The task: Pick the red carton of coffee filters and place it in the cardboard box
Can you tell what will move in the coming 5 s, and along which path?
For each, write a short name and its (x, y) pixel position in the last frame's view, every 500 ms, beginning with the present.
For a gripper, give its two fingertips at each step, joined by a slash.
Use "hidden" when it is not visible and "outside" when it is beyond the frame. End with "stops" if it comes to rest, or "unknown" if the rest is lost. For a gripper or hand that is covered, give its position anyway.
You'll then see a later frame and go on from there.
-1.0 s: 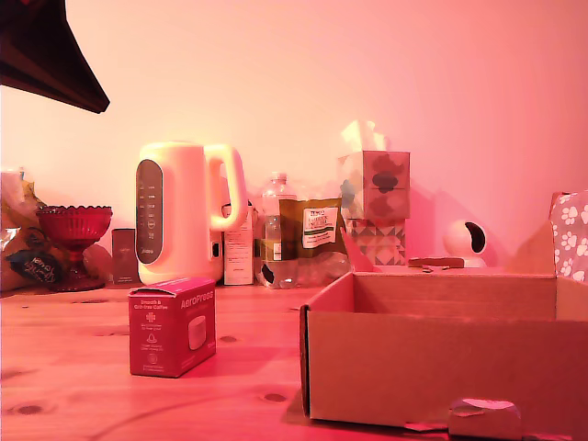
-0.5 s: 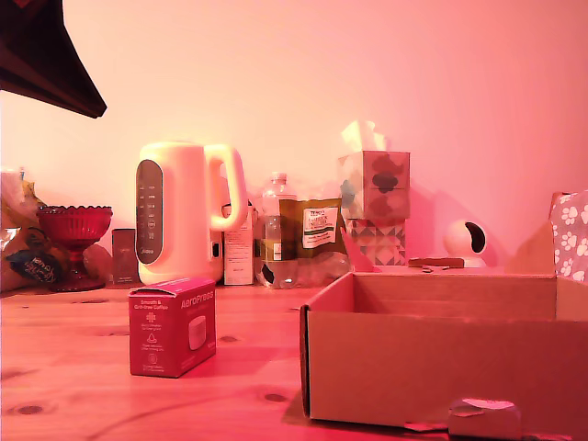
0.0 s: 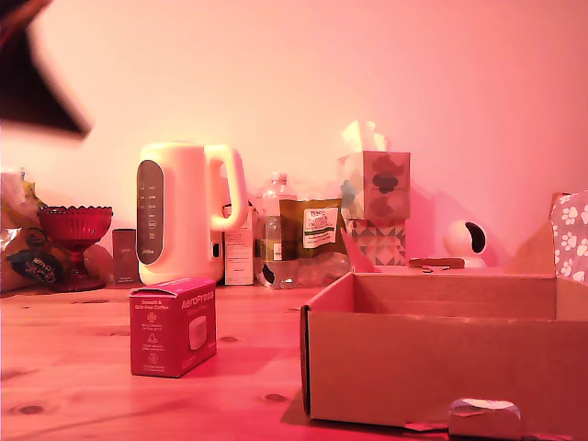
red AeroPress coffee filter carton: (173, 327) (173, 327) (172, 327) (171, 326) (181, 293) (207, 210) (252, 152) (373, 191) (433, 243) (470, 305) (475, 325)
black robot gripper: (91, 129)/(83, 139) (106, 196)/(75, 207) (141, 238)/(108, 243) (176, 280)/(140, 280) (205, 272)/(169, 270) (226, 187)/(191, 193) (269, 127)/(234, 139) (394, 170)/(358, 179) (457, 221)/(415, 228) (479, 201)/(434, 212) (401, 135)/(369, 146)

